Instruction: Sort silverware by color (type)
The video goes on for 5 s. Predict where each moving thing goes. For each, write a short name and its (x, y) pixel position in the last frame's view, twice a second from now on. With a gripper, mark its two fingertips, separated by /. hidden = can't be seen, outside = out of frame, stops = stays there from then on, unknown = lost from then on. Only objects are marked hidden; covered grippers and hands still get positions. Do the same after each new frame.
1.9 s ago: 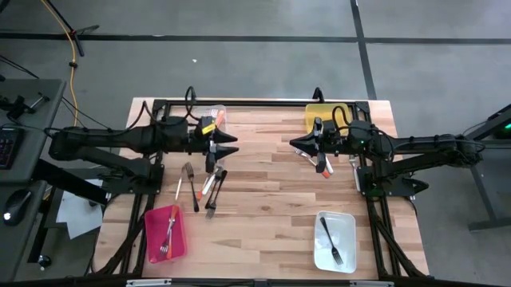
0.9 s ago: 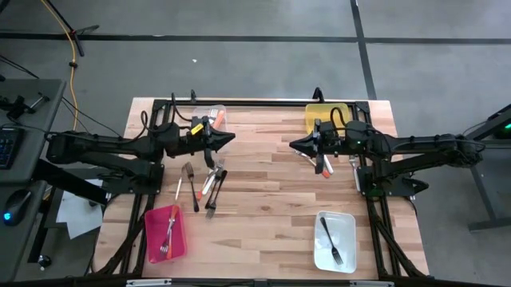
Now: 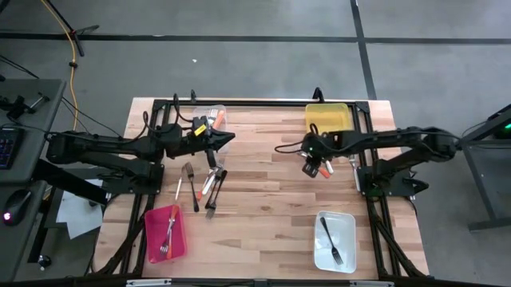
orange-handled fork: (314, 163) (314, 163) (314, 163) (289, 147) (272, 139) (267, 141) stops
robot's left gripper: (235, 135)/(235, 135) (235, 134)/(235, 134) (235, 134)/(235, 134) (234, 132)/(235, 136) (245, 135)/(247, 143) (261, 136)/(262, 145) (262, 133)/(262, 140) (265, 136)/(265, 140) (266, 138)/(266, 141) (267, 138)/(267, 139) (266, 137)/(266, 137)
robot's right gripper: (308, 160)/(311, 155) (312, 167)/(315, 162) (313, 165)/(313, 165) (290, 151)/(290, 151) (270, 143)/(270, 143) (267, 143)/(267, 143) stops

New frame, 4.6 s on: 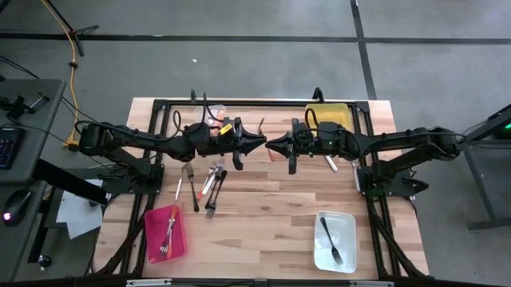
orange-handled fork: (266, 140) (265, 139) (247, 131) (228, 146) (228, 146) (228, 146) (218, 175) (170, 227) (166, 232) (165, 230) (166, 226)
robot's left gripper: (267, 138)/(267, 139) (266, 137)/(266, 137) (248, 129)/(248, 129) (230, 145)/(230, 145) (230, 146)/(230, 146) (230, 146)/(230, 146) (218, 178)/(218, 178) (175, 217)/(175, 217) (168, 223)/(168, 223) stops
robot's right gripper: (266, 145)/(266, 145) (268, 147)/(269, 144) (284, 140)/(285, 132) (281, 142)/(283, 132) (282, 140)/(282, 139) (282, 142)/(282, 142) stops

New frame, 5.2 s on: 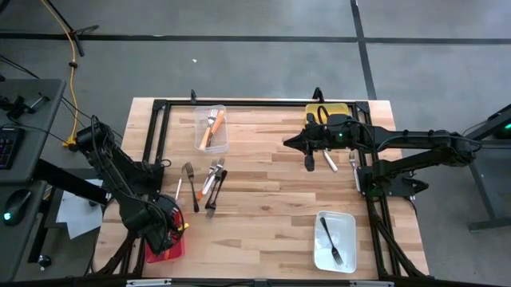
robot's left gripper: (165, 222)/(167, 223) (173, 212)/(180, 215) (190, 166)/(197, 170) (239, 137)/(240, 146) (257, 136)/(257, 145) (254, 140)/(253, 148) (248, 140)/(247, 148) (248, 142)/(248, 143) stops
robot's right gripper: (284, 143)/(284, 143) (284, 143)/(284, 143) (284, 144)/(284, 144) (282, 146)/(282, 146) (281, 144)/(281, 144) (281, 145)/(281, 145) (282, 144)/(282, 144) (282, 144)/(282, 144) (285, 136)/(285, 135) (320, 147)/(328, 142) (321, 151)/(328, 147)

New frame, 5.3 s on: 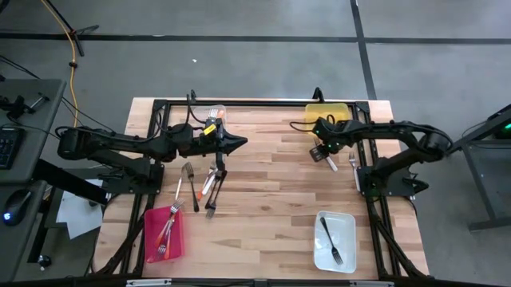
white-handled fork: (326, 155) (335, 160) (320, 165) (318, 167) (318, 167) (318, 168) (306, 166) (288, 156) (289, 145) (289, 134) (306, 119)
robot's left gripper: (248, 140)/(248, 140) (245, 141)/(245, 141) (236, 136)/(236, 136) (236, 137)/(236, 137) (236, 138)/(236, 138) (236, 138)/(236, 138) (236, 138)/(236, 138) (238, 139)/(238, 139) stops
robot's right gripper: (323, 154)/(328, 151) (332, 157)/(332, 157) (309, 160)/(309, 160) (310, 167)/(311, 165) (310, 173)/(310, 165) (309, 170)/(309, 170) (300, 168)/(300, 168) (266, 149)/(266, 149) (261, 144)/(261, 144) (262, 144)/(262, 144) (297, 107)/(297, 107)

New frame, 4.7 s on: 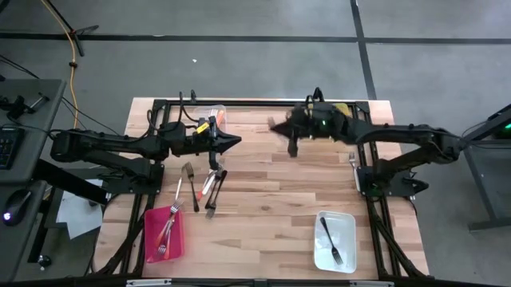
white-handled fork: (289, 130) (318, 111) (326, 113) (328, 119) (329, 121) (328, 123) stops
robot's right gripper: (271, 129)/(271, 129) (309, 104)/(309, 104) (317, 108)/(317, 108) (319, 118)/(319, 118) (319, 119)/(319, 119) (318, 121)/(324, 113) (284, 139)/(286, 131) (273, 163)/(272, 152) stops

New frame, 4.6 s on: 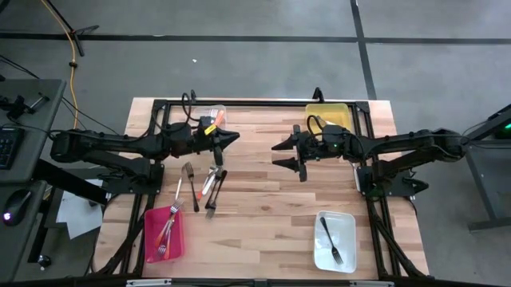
white-handled fork: (180, 182) (180, 182) (180, 182) (180, 182) (180, 182) (180, 182) (180, 182) (180, 182) (181, 182) (186, 180) (192, 177)
robot's left gripper: (239, 135)/(240, 136) (242, 138)/(243, 146) (242, 137)/(243, 146) (225, 145)/(229, 151) (180, 175)/(188, 178) (178, 175)/(186, 178) (179, 171)/(186, 174) (178, 173)/(185, 177) (182, 175)/(186, 177) (185, 176)/(185, 176) (215, 156)/(215, 156)
robot's right gripper: (272, 162)/(272, 150) (272, 160)/(272, 151) (272, 158)/(272, 158) stops

